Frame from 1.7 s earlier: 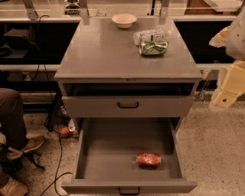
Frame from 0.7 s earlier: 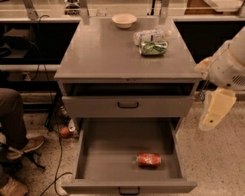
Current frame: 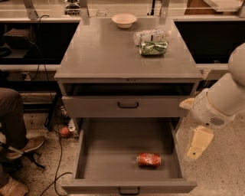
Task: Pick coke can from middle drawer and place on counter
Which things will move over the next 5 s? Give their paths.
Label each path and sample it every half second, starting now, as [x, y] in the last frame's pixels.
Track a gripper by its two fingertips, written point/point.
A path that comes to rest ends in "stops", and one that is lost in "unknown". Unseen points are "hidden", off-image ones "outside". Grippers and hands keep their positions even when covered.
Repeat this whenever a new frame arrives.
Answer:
robot gripper: [180, 105]/[189, 158] [173, 114]/[180, 166] [166, 120]/[170, 169] [159, 125]/[161, 171] [155, 129]/[155, 171] [154, 131]/[152, 171] [153, 130]/[153, 168] [152, 130]/[152, 167] [149, 134]/[149, 169] [145, 137]/[147, 171] [146, 139]/[147, 168]

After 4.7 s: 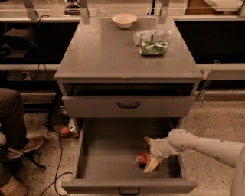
red coke can: [149, 160] [150, 156] [151, 152] [153, 145] [159, 129] [165, 118] [168, 113] [173, 109] [183, 100] [174, 84] [161, 70]
robot gripper: [144, 138]/[146, 171] [146, 139]/[147, 166] [148, 141]/[148, 161] [151, 137]/[151, 154] [156, 121]/[157, 138] [161, 109]/[163, 126] [164, 104]/[166, 122] [169, 100]/[172, 119] [178, 91]/[181, 113] [170, 74]/[172, 96] [156, 61]/[158, 82]

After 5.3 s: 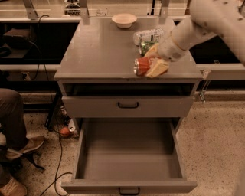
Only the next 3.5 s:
red coke can: [151, 66] [140, 61] [134, 58] [130, 56] [129, 57] stops
robot gripper: [145, 56]/[147, 76] [134, 52]/[136, 70] [128, 50]/[130, 67] [124, 48]/[126, 65] [123, 49]/[125, 66] [123, 47]/[127, 69] [127, 40]/[132, 70] [130, 36]/[134, 69]

